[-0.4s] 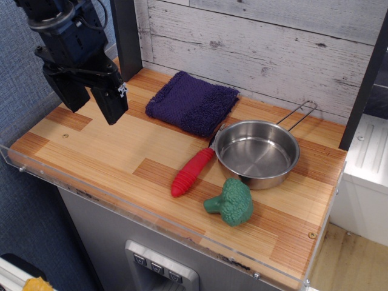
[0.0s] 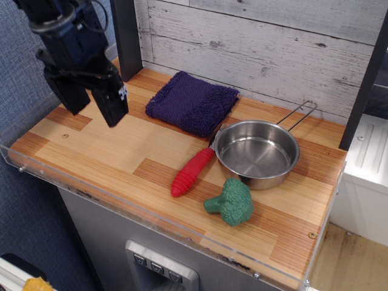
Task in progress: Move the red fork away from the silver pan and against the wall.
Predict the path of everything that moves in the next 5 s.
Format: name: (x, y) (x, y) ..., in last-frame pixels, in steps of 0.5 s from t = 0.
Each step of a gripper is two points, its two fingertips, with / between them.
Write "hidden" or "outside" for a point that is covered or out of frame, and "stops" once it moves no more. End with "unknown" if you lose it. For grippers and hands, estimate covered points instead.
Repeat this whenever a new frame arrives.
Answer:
red-handled fork: (199, 162) (199, 162) (199, 162) (199, 162) (201, 162) (208, 163) (197, 123) (139, 87) (103, 96) (79, 114) (81, 120)
silver pan: (259, 152) (259, 152) (259, 152) (259, 152) (261, 152) (266, 152) (279, 160) (287, 164) stops
black robot gripper: (77, 113)/(113, 126) (103, 135)/(139, 146) (128, 156)/(164, 166) (154, 178)/(189, 186) (174, 178)/(206, 186) (188, 177)/(210, 185) (169, 138)/(189, 148) (106, 102)/(127, 113) (73, 109)/(92, 119) (53, 124)/(69, 133) (58, 123)/(78, 132)

